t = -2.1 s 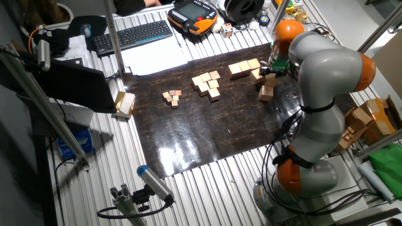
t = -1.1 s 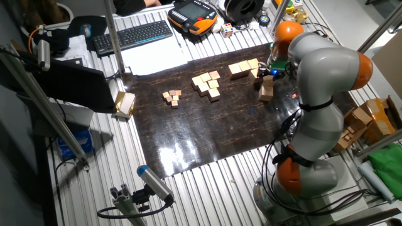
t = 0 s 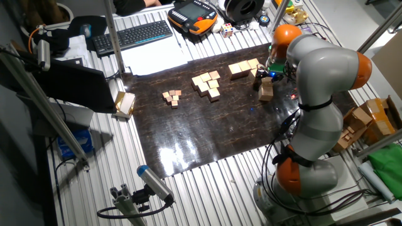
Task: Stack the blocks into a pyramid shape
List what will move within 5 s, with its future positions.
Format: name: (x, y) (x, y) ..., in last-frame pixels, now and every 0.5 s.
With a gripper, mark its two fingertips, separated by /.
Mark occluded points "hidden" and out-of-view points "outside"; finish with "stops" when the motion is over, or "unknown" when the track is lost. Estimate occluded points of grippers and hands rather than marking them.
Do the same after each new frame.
gripper: (258, 80)/(269, 82) (257, 80)/(270, 82) (257, 80)/(269, 82) (257, 80)/(270, 81) (258, 80)/(270, 82) (258, 80)/(270, 82) (256, 79)/(271, 81) (256, 76)/(271, 78) (251, 73)/(266, 73) (248, 72)/(263, 71) (248, 72)/(262, 71)

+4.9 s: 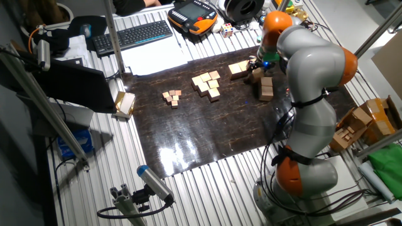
large wooden cube: (256, 75) (258, 75) (260, 75) (262, 75) stops
gripper: (248, 72)/(263, 71) (248, 73)/(261, 71) (251, 73)/(262, 71) (254, 73)/(265, 72) (255, 73)/(266, 72) (256, 73)/(267, 73) (256, 73)/(268, 73) (256, 73)/(268, 73) (255, 71)/(270, 71) (253, 73)/(263, 73) (252, 76)/(261, 76)

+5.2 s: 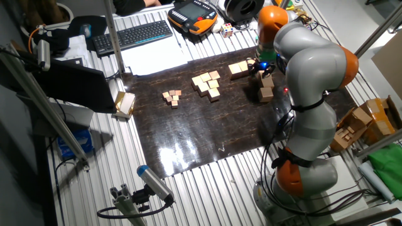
gripper: (252, 77)/(261, 77) (250, 77)/(258, 77) (248, 77)/(257, 77) (246, 77)/(253, 77) (245, 77)/(254, 77) (244, 77)/(256, 77) (249, 82)/(263, 82) (253, 86)/(267, 85) (255, 88)/(269, 87) (256, 89)/(271, 88) (256, 91)/(270, 90)

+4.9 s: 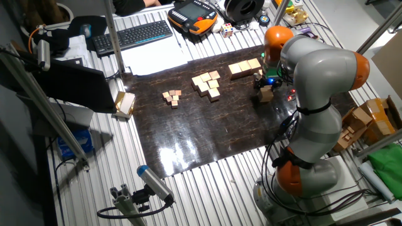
gripper: (256, 91)/(270, 90) (257, 91)/(270, 90) (258, 92)/(269, 91) (261, 90)/(271, 89) (261, 90)/(272, 89) (261, 90)/(272, 89) (257, 88)/(273, 86) (249, 84)/(265, 82) (244, 80)/(258, 77) (242, 80)/(255, 76) (241, 80)/(253, 76)

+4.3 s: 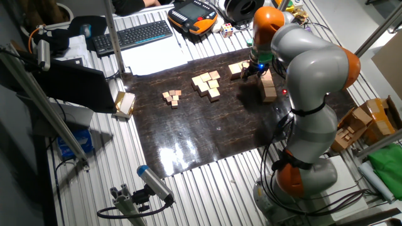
gripper: (244, 80)/(257, 76) (242, 80)/(255, 76) (240, 80)/(252, 77) (239, 81)/(252, 77) (240, 80)/(251, 78) (239, 80)/(251, 78) (236, 73)/(248, 70) (233, 69)/(245, 67) stops

